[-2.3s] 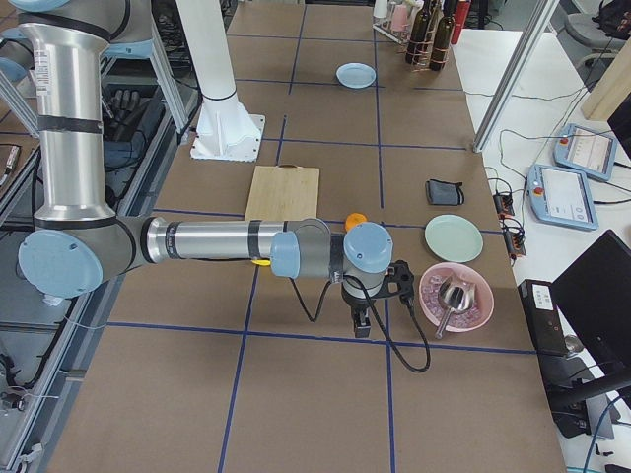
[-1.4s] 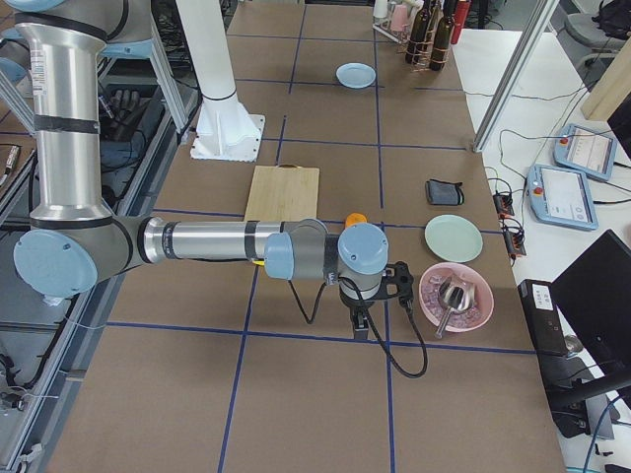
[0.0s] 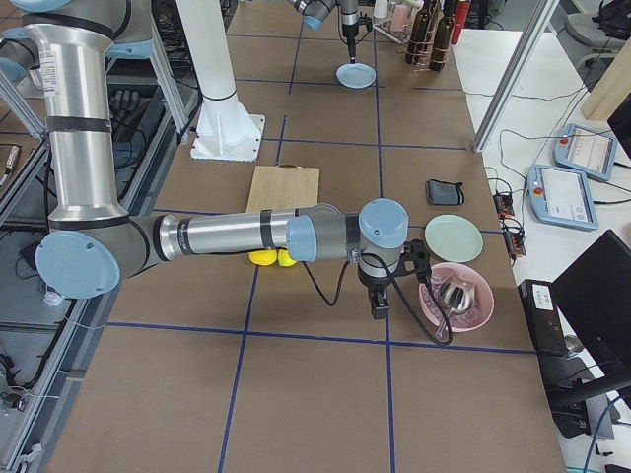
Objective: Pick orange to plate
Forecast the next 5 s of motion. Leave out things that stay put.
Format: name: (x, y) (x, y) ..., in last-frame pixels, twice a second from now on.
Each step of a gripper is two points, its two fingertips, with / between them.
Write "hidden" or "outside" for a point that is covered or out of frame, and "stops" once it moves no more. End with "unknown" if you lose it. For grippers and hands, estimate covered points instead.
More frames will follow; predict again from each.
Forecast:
light blue plate: (356, 75) (356, 75) (356, 75) (358, 77) (362, 80) (366, 84) (363, 97) (354, 116) (346, 136) stops
robot's left gripper: (349, 57)/(350, 65) (350, 63)/(351, 69) (350, 64)/(351, 69) (350, 67)/(350, 67) (354, 55)/(354, 55) (363, 61)/(364, 61) (346, 101)/(346, 102) (340, 118)/(340, 118) (338, 119)/(342, 121) (347, 103)/(356, 109) (353, 76)/(360, 84)
robot's right gripper: (369, 277)/(376, 311) (370, 276)/(377, 310) (370, 275)/(377, 310) (370, 275)/(377, 309) (370, 274)/(377, 308) (371, 273)/(379, 307) (372, 272)/(380, 305) (372, 261)/(377, 295) (374, 247)/(378, 281) (378, 214)/(380, 244) (374, 192)/(375, 217)

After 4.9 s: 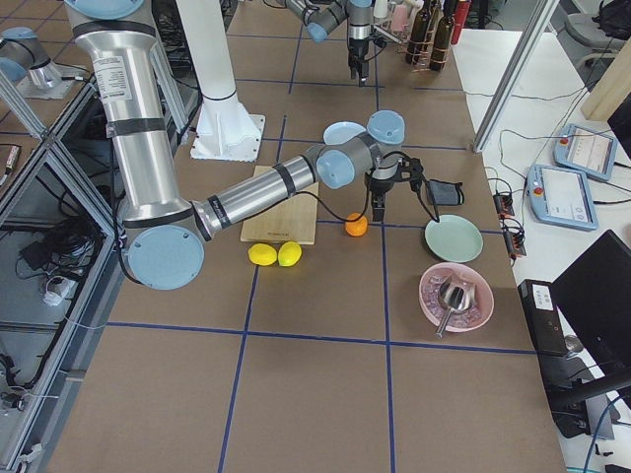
orange: (356, 225) (356, 225) (356, 225) (356, 224) (355, 217) (354, 211) (354, 197) (354, 167) (354, 137) (347, 135) (345, 137)
robot's left gripper: (351, 85)/(359, 92) (366, 49)/(372, 57) (373, 22)/(378, 32) (374, 20)/(378, 30) (374, 20)/(378, 30) (373, 21)/(378, 31) (373, 21)/(378, 31) (372, 18)/(374, 28) (371, 7)/(371, 19) stops
robot's right gripper: (376, 196)/(377, 222) (366, 189)/(367, 212) (357, 198)/(359, 219) (358, 211)/(361, 231) (359, 215)/(362, 235) (357, 217)/(360, 233) (358, 192)/(360, 209) (359, 150)/(359, 165) (357, 130)/(355, 143) (350, 129)/(348, 141) (351, 121)/(349, 137)

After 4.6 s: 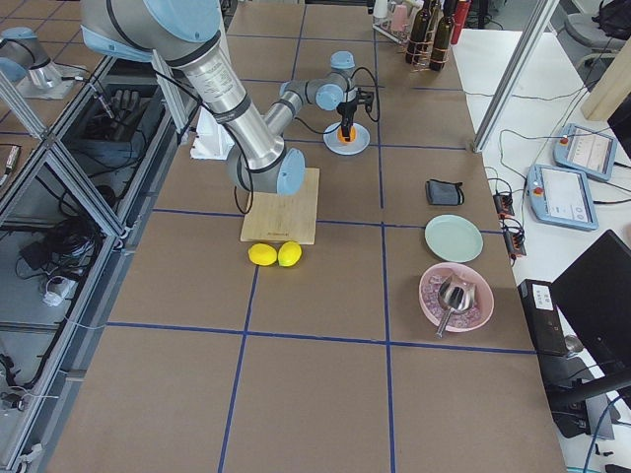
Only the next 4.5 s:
robot's left gripper: (370, 4)/(368, 15) (369, 4)/(368, 15) (366, 1)/(364, 12) outside outside outside outside stops
robot's right gripper: (350, 129)/(348, 141) (353, 121)/(350, 136) (374, 126)/(373, 143) (393, 160)/(398, 182) (390, 231)/(400, 258) (367, 270)/(373, 301) (365, 284)/(370, 318) (361, 299)/(366, 334) (358, 305)/(361, 341) (358, 306)/(360, 342)

